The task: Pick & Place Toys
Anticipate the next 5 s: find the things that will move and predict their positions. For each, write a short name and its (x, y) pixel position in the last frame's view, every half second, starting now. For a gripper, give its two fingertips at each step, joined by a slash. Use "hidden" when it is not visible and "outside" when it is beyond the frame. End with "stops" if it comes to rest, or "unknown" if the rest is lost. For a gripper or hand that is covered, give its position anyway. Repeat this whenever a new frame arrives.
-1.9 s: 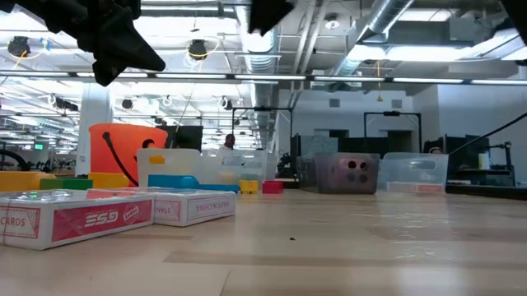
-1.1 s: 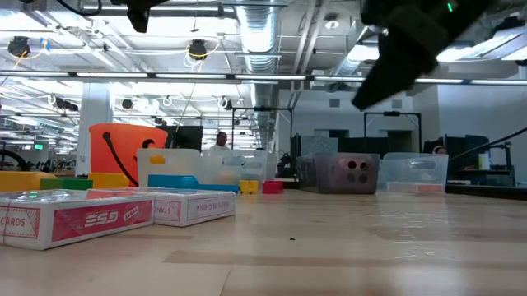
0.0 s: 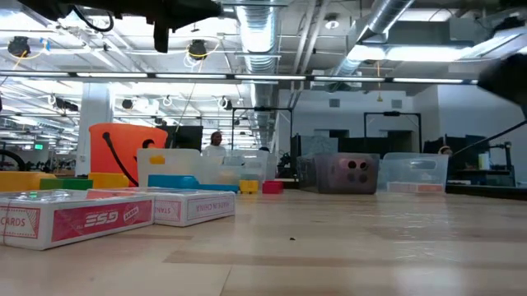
robot's left gripper: (220, 9)/(220, 9) outside outside outside outside outside outside outside stops
robot's right gripper: outside outside outside (383, 54)/(378, 56) (298, 33)/(305, 34) (240, 97)/(247, 100) (225, 114)/(235, 118) (253, 22)/(261, 35) outside outside outside

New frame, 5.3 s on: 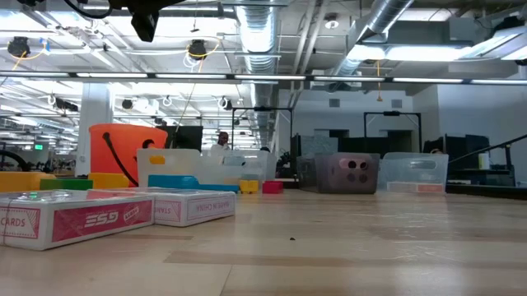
robot's right gripper: outside outside (395, 62)/(388, 76) (334, 106)/(324, 131) (235, 152)/(243, 170) (233, 173)/(241, 185) (243, 180)/(248, 204) (217, 208)/(231, 218) (215, 217)/(237, 228) (224, 226)/(250, 225) (209, 237)/(249, 226)

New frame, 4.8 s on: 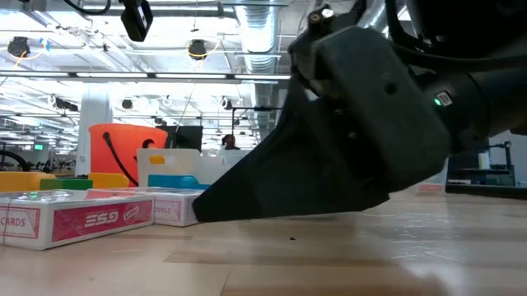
red and white card box: (161, 206) (161, 206) (161, 206) (161, 206) (160, 205) (158, 204) (156, 203) (155, 202) (153, 202) (147, 197) (160, 158)
robot's right gripper: (211, 225)/(246, 222) (211, 237)/(252, 225) (209, 230)/(253, 224) (206, 223)/(251, 220) (187, 209)/(237, 209) (184, 207)/(234, 208) (181, 213)/(227, 207) (176, 204)/(223, 203) (176, 207)/(217, 205) (169, 202)/(205, 200) (178, 165)/(213, 168)

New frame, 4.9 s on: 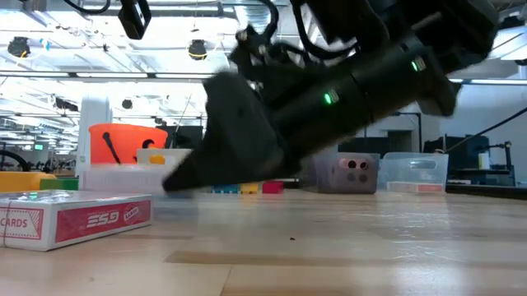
red and white card box: (142, 178) (237, 80) (351, 64) (403, 87) (411, 132) (409, 173) (403, 187) stops
robot's right gripper: (174, 184)/(210, 183) (244, 76)/(269, 84) (371, 63)/(393, 60) (407, 85)/(437, 82) (394, 111)/(423, 109) (394, 132)/(428, 123) (356, 134)/(381, 140) (304, 21)/(316, 79) outside/(220, 65) (134, 30)/(204, 92) (118, 33)/(190, 104)

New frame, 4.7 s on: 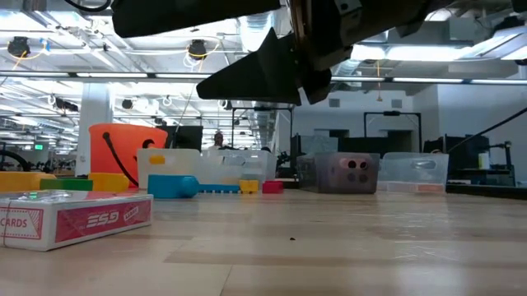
red and white ESG card box: (68, 220) (68, 220) (68, 220) (66, 220) (65, 220) (63, 220) (158, 130) (292, 57) (377, 70) (403, 106) (399, 130)
robot's right gripper: (133, 30)/(203, 93) (127, 72)/(191, 125) (131, 81)/(194, 131) (86, 94)/(176, 140) outside/(128, 211) (0, 242)/(128, 226) (120, 193)/(181, 182) (299, 38)/(328, 33) (364, 72)/(390, 64) (392, 106)/(420, 103) (387, 130)/(413, 124)

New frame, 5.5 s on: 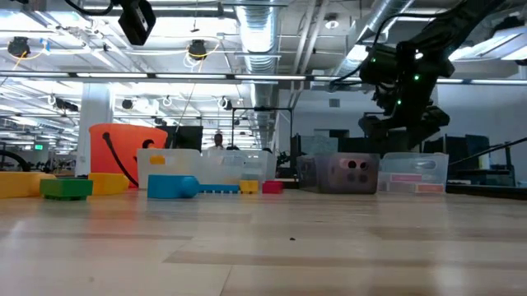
robot's left gripper: outside outside outside outside (187, 105)/(187, 104) (170, 173)/(178, 151) (107, 205)/(123, 173) (105, 204)/(124, 173) (93, 183)/(117, 143) (129, 153)/(147, 127) (135, 177)/(154, 165)
robot's right gripper: (376, 153)/(406, 148) (355, 137)/(382, 130) (315, 97)/(341, 121) (286, 142)/(315, 168) (277, 136)/(306, 160) (273, 152)/(302, 160) (262, 163)/(289, 170) stops

